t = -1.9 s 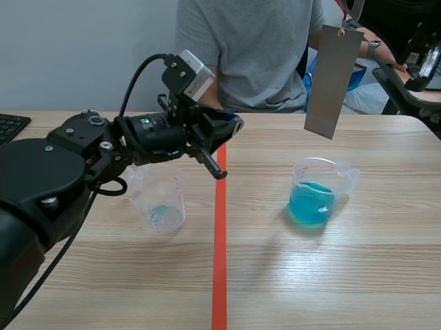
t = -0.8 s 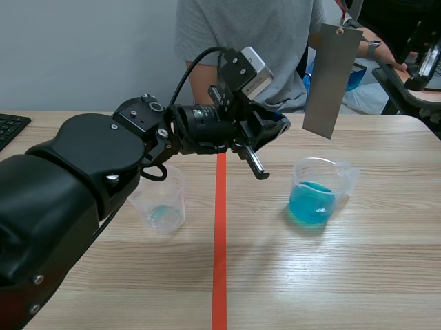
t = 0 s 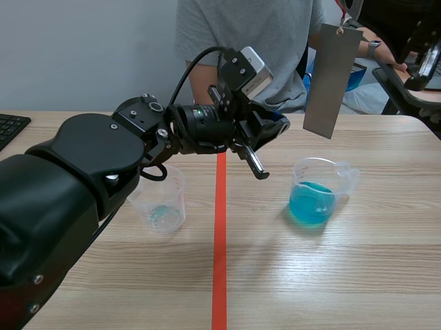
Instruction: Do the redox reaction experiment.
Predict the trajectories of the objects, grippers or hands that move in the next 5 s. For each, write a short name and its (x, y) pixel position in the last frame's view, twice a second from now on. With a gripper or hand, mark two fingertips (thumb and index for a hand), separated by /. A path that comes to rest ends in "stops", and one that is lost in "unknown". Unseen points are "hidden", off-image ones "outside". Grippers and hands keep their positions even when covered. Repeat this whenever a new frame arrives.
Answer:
metal strip with red tag: (331, 78) (331, 77) (331, 77) (331, 77) (331, 77) (331, 77) (331, 79) (331, 91) (332, 109) (330, 127) (328, 149)
robot's left gripper: (284, 120)/(284, 120) (282, 119)/(282, 119) (252, 124)/(252, 124) (193, 136)/(193, 136) (148, 179)/(148, 179) (115, 252)/(115, 252) (113, 240)/(113, 240) stops
robot's right gripper: outside outside outside outside outside outside outside (341, 16)/(342, 15) (344, 46)/(345, 45) (339, 66)/(340, 66) (332, 97)/(332, 97)

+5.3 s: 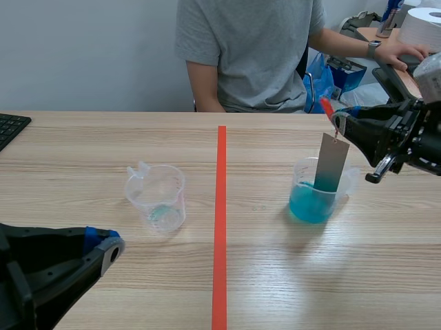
metal strip with red tag: (329, 165) (327, 170) (327, 170) (327, 169) (329, 163) (330, 144) (334, 116) (334, 97) (337, 90) stops
robot's left gripper: (113, 240)/(113, 240) (113, 240)/(113, 240) (113, 240)/(113, 240) (113, 240)/(113, 240) (113, 240)/(113, 240) (113, 239)/(113, 239) (113, 239)/(113, 239) (113, 239)/(113, 239) (112, 243)/(112, 243) (122, 221)/(122, 221) (161, 163)/(161, 163)
robot's right gripper: (336, 118)/(337, 117) (337, 125)/(337, 124) (337, 125)/(337, 124) (337, 124)/(337, 124) (339, 119)/(339, 119) (341, 90)/(341, 89) (345, 58)/(346, 57) (352, 25)/(353, 24) (355, 14)/(355, 13) stops

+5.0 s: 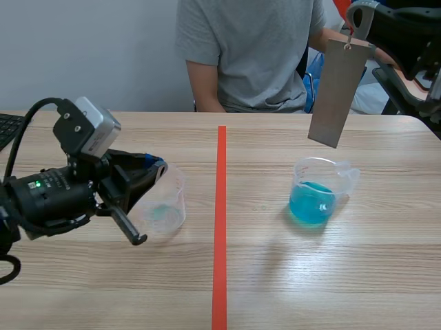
robot's left gripper: (161, 163)/(161, 163) (219, 135)/(219, 135) (267, 112)/(267, 112) (286, 132)/(286, 132) (277, 129)/(277, 129) (277, 129)/(277, 129) (277, 129)/(277, 129) (242, 131)/(242, 131) (174, 154)/(174, 154) (95, 209)/(95, 209) (83, 218)/(83, 218)
robot's right gripper: (356, 11)/(357, 10) (351, 4)/(352, 3) (348, 1)/outside stops

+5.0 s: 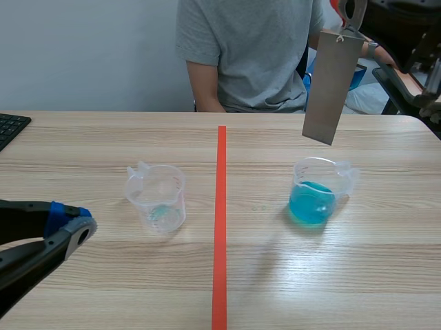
metal strip with red tag: (332, 84) (321, 81) (299, 57) (251, 55) (185, 75) (145, 93) (129, 109) (120, 124) (123, 128) (134, 140) (158, 163)
robot's left gripper: (83, 218)/(83, 218) (83, 218)/(83, 218) (83, 216)/(83, 216) (61, 208)/(61, 208) (57, 207)/(57, 207) stops
robot's right gripper: (348, 2)/(349, 0) outside outside outside outside (104, 3)/(104, 2) (99, 36)/(100, 35) (86, 56)/(87, 55) (90, 66)/(91, 65) (107, 83)/(108, 82) (139, 113)/(140, 112)

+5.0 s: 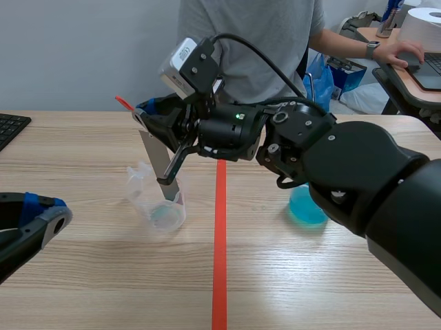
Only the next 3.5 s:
metal strip with red tag: (158, 163) (146, 179) (134, 195) (130, 200) stops
hand on the left: outside outside outside outside outside (267, 101)/(271, 110) (194, 112)/(185, 118) (71, 130)/(42, 131)
robot's left gripper: (57, 207)/(57, 207) (57, 207)/(57, 207) (57, 207)/(57, 207) (57, 207)/(57, 207) (42, 188)/(74, 224) outside/(75, 157) outside/(65, 93) outside/(78, 121)
robot's right gripper: (139, 113)/(140, 112) (135, 139)/(136, 138) (130, 147)/(138, 132) (113, 179)/(142, 116) (218, 144)/(242, 101) (334, 114)/(366, 81) (365, 122)/(413, 80) (386, 140)/outside

